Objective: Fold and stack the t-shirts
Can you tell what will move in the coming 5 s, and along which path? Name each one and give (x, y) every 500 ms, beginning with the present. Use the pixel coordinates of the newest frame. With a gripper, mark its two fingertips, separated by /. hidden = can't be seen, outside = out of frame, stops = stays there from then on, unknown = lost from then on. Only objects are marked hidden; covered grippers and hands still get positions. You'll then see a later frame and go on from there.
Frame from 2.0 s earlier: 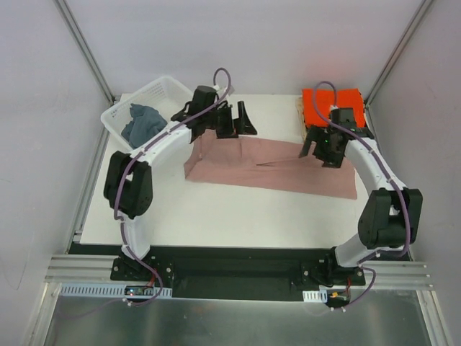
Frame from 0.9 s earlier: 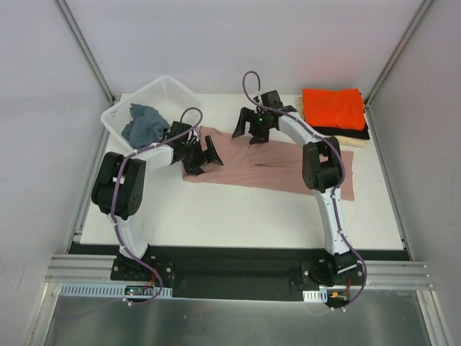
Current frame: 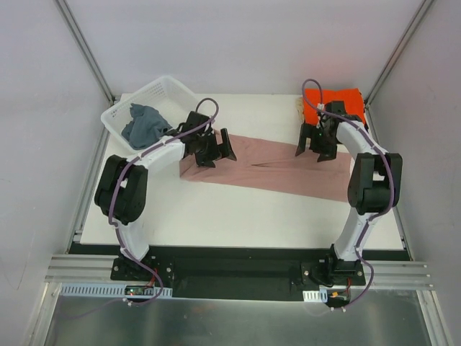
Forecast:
pink t-shirt: (265, 166) (266, 169) (269, 187) (259, 184) (257, 184) (258, 180) (260, 173) stops
robot's left gripper: (215, 165)/(235, 158) (218, 160)/(238, 151) (240, 134)/(257, 124) (243, 123)/(257, 111) (230, 109)/(248, 100) (206, 178)/(227, 175) (201, 201)/(221, 195) (216, 221)/(236, 219) (222, 234)/(239, 233) (233, 235)/(235, 235) (231, 238)/(233, 237)
robot's right gripper: (296, 155)/(317, 160) (290, 166)/(310, 174) (256, 218)/(275, 224) (238, 212)/(258, 213) (245, 192)/(268, 191) (248, 173)/(270, 174) (248, 162)/(269, 164) (268, 163)/(292, 166) (288, 208)/(312, 214) (283, 229)/(303, 235) (280, 239)/(292, 243)

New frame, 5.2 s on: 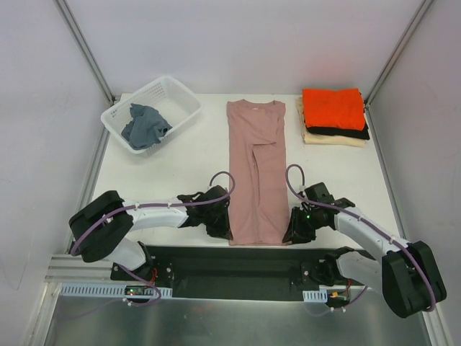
pink t-shirt: (258, 174) (258, 170) (257, 150) (257, 146) (257, 145) (257, 145) (257, 145) (257, 145) (258, 154) (255, 184) (253, 189)
robot's left gripper: (231, 238)/(232, 238) (234, 229)/(235, 229) (238, 171)/(239, 171) (236, 148)/(236, 148) (228, 154)/(246, 146) (220, 171)/(241, 165) (221, 191)/(236, 185) (230, 187)/(234, 186) (233, 187)/(233, 187) (221, 236)/(221, 236) (225, 213)/(226, 213)
robot's right gripper: (283, 241)/(288, 242) (283, 229)/(283, 229) (277, 172)/(278, 172) (277, 148)/(278, 149) (269, 144)/(287, 152) (274, 169)/(294, 174) (279, 181)/(298, 189) (280, 185)/(290, 190) (281, 187)/(281, 187) (278, 243)/(278, 243) (280, 218)/(280, 218)

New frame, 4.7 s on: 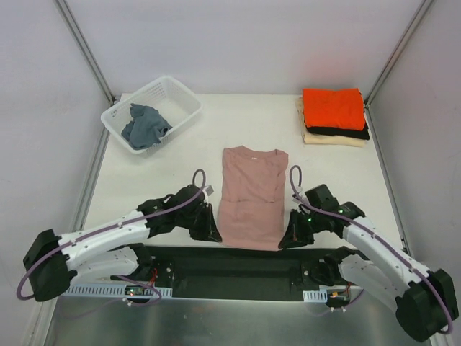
pink t-shirt: (253, 199) (253, 185) (251, 184) (253, 181) stops
robot's left gripper: (220, 239)/(221, 239) (223, 189)/(224, 189) (223, 159)/(224, 159) (228, 151)/(228, 151) (216, 148)/(237, 142) (232, 175)/(253, 174) (219, 205)/(241, 202) (208, 184)/(231, 182) (161, 181)/(187, 173) (157, 191)/(183, 182) (156, 191)/(182, 182)
robot's right gripper: (280, 247)/(280, 247) (280, 200)/(281, 200) (285, 175)/(285, 175) (286, 168)/(286, 168) (278, 155)/(296, 166) (266, 155)/(284, 165) (262, 156)/(279, 165) (288, 134)/(314, 136) (298, 175)/(322, 181) (275, 182)/(296, 188) (269, 184)/(283, 186)

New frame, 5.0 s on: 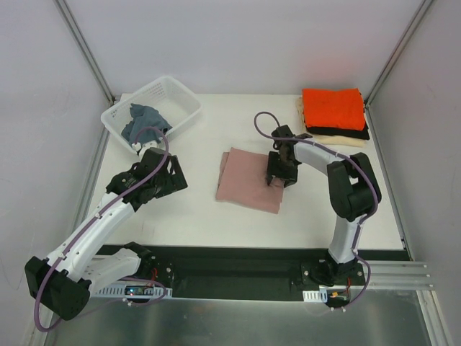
pink t-shirt: (251, 180) (244, 173) (272, 146) (302, 128) (312, 114) (318, 101) (327, 90) (333, 93) (334, 101) (339, 103) (339, 103)
robot's left gripper: (156, 191)/(182, 182) (156, 191)/(182, 182) (156, 187)/(183, 179) (160, 180)/(186, 172) (159, 179)/(185, 170) (158, 177)/(184, 168) (160, 174)/(186, 166) (163, 172)/(189, 165) (166, 170)/(192, 163) (170, 169)/(195, 162) (170, 168)/(196, 161)
robot's right gripper: (269, 184)/(283, 186) (263, 175)/(264, 176) (290, 133)/(291, 133) (318, 109)/(319, 108) (321, 97)/(322, 97) (328, 79)/(328, 79) (335, 70)/(335, 69) (346, 76)/(347, 76) (348, 91)/(351, 90) (343, 94)/(367, 94) (328, 90)/(351, 93)

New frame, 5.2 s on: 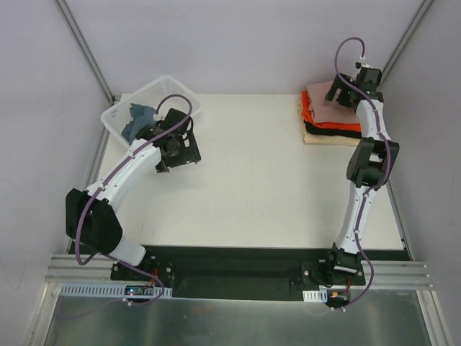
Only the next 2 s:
robot's left gripper: (169, 169)/(194, 162) (166, 175)/(192, 167) (158, 185)/(183, 176) (162, 203)/(185, 193) (168, 202)/(190, 193)
robot's right gripper: (327, 96)/(347, 103) (330, 94)/(346, 103) (305, 134)/(327, 140) (299, 189)/(320, 194) (302, 190)/(324, 195)

